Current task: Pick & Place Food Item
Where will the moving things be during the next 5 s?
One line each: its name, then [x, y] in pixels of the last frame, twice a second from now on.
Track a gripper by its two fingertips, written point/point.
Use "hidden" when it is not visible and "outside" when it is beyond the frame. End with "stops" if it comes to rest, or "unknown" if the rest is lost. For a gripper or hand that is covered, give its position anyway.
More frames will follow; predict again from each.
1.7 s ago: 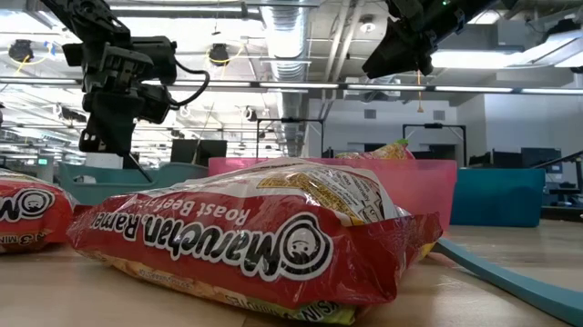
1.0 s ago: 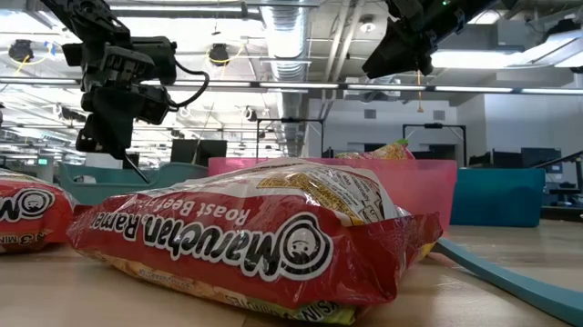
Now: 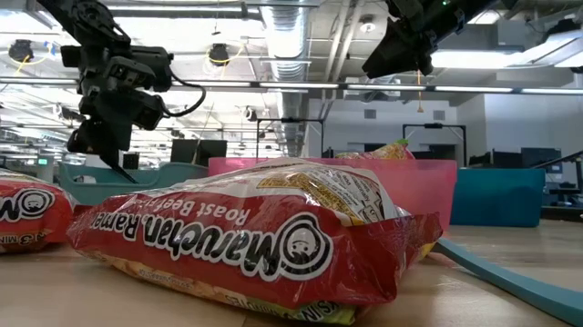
robot's left gripper: [116, 164]/[126, 150] [124, 169]/[133, 158] [167, 159]/[173, 148] [236, 93]/[237, 80] [255, 24]/[249, 6] outside outside outside outside outside outside
robot's right gripper: [364, 70]/[368, 76] [364, 70]/[368, 76] [364, 71]/[368, 76] [364, 71]/[368, 76] [364, 70]/[368, 76] [382, 75]/[384, 83] [461, 100]/[460, 110] [513, 107]/[509, 118] [576, 177]/[565, 181] outside outside

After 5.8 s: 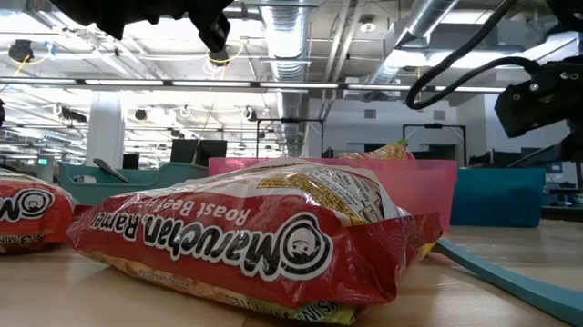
robot's right gripper: outside [561, 230]/[561, 230] [527, 221]/[527, 221] outside outside outside outside outside outside outside outside

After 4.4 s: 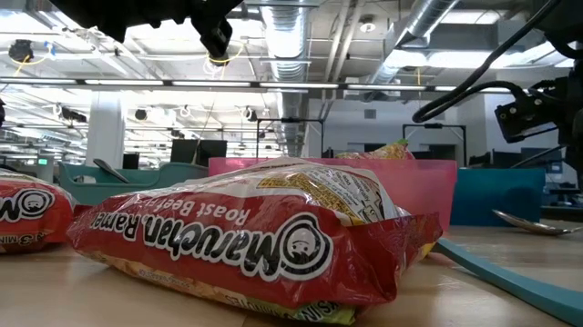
metal spoon: [565, 228] [565, 228] [565, 228] [565, 228] [548, 194] [503, 133] [447, 85] [400, 73] [368, 77] [339, 79] [316, 78]
robot's left gripper: outside outside outside outside outside outside outside [262, 19]/[258, 2] [257, 44]/[261, 35] [250, 72]/[254, 65] [247, 75]/[252, 70]
robot's right gripper: outside outside outside outside [577, 201]/[577, 201] [514, 142]/[514, 142] [433, 84]/[433, 84] [387, 69]/[387, 69] [368, 90]/[368, 90] [314, 80]/[314, 80] [313, 77]/[313, 77]

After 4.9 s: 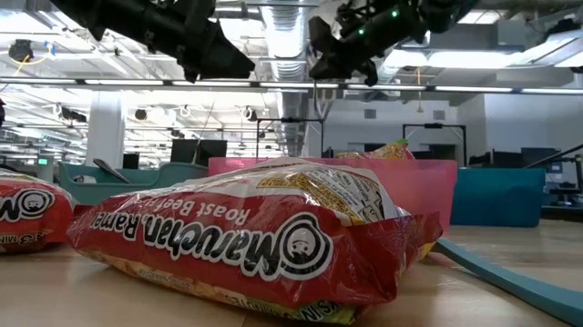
metal spoon: [316, 80] [314, 71] [311, 63] [308, 57] [306, 57] [305, 56] [305, 56] [303, 56] [299, 60] [294, 66] [294, 67]
robot's left gripper: [249, 75]/[253, 68] [250, 68]/[258, 63] [270, 81]/[279, 80] [277, 87]/[286, 84] [277, 76]/[286, 71] [280, 74]/[289, 69] [279, 82]/[288, 78] [279, 80]/[288, 75] [280, 84]/[287, 80] [281, 86]/[286, 84] [281, 91]/[282, 90]
robot's right gripper: [311, 75]/[311, 75] [314, 73]/[314, 73] [311, 63]/[311, 64] [304, 55]/[305, 55] [306, 56]/[307, 56] [305, 54]/[306, 55] [304, 53]/[305, 54] [306, 53]/[306, 54] [298, 58]/[298, 59] [295, 64]/[295, 65] [295, 65]/[296, 66]

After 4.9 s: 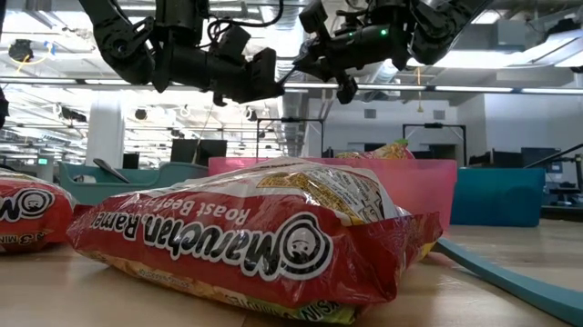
metal spoon: [294, 67] [295, 67] [296, 67] [296, 67] [295, 66] [297, 65] [291, 67] [264, 69] [235, 88] [192, 112] [141, 140]
robot's left gripper: [281, 90]/[283, 90] [281, 90]/[282, 90] [282, 90]/[282, 90] [279, 91]/[279, 91] [278, 92]/[278, 92] [277, 93]/[277, 93] [270, 95]/[270, 95] [238, 88]/[238, 87] [195, 96]/[195, 95] [139, 121]/[139, 121] [79, 124]/[79, 123]
robot's right gripper: [295, 65]/[296, 66] [295, 65]/[296, 66] [293, 63]/[295, 67] [291, 63]/[294, 68] [287, 62]/[295, 75] [298, 67]/[307, 78] [320, 90]/[329, 97] [326, 96]/[330, 99] stops

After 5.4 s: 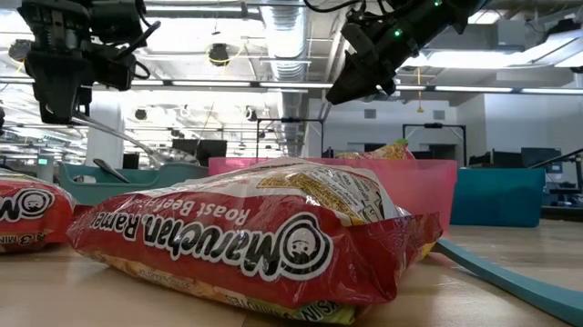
metal spoon: [134, 144] [114, 171] [124, 167] [123, 169] [121, 172] [120, 174] [117, 176] [115, 177] [114, 178] stops
robot's left gripper: [66, 121]/[66, 121] [47, 132]/[47, 131] [63, 133]/[63, 132] [65, 139]/[66, 138] [64, 141]/[66, 137] [64, 142]/[67, 136] [63, 144]/[67, 136] [63, 157]/[66, 150] [62, 157]/[66, 150] [70, 169]/[73, 163] [88, 151]/[91, 145]

